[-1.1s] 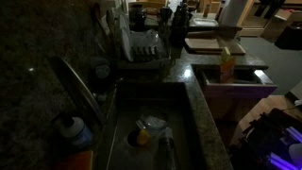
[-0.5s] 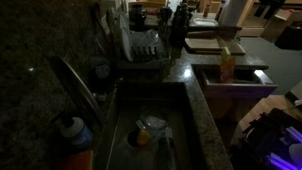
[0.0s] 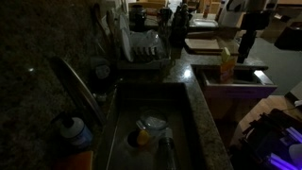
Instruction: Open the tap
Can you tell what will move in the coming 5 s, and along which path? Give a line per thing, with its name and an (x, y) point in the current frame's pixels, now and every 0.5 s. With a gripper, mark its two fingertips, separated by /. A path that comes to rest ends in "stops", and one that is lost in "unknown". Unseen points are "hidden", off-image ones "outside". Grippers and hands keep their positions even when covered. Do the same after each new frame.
black robot gripper: (241, 63)/(239, 58) (220, 96)/(221, 84) (209, 85)/(207, 76) (170, 105)/(171, 97) (140, 119)/(145, 110) (146, 107)/(149, 100) (120, 102)/(122, 94) (106, 97)/(111, 89) (101, 105)/(105, 94) (91, 96)/(97, 85) (90, 96)/(95, 84)

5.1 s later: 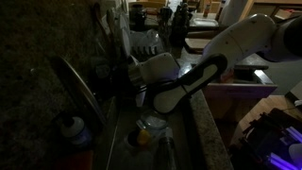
black robot gripper: (90, 96)/(95, 84) (88, 94)/(94, 83) (88, 93)/(93, 82) (87, 92)/(92, 81) (87, 91)/(92, 79) (86, 90)/(92, 79) (86, 88)/(91, 78) (84, 85)/(89, 77) (83, 82)/(86, 75) (81, 84)/(84, 77) (86, 89)/(89, 80)

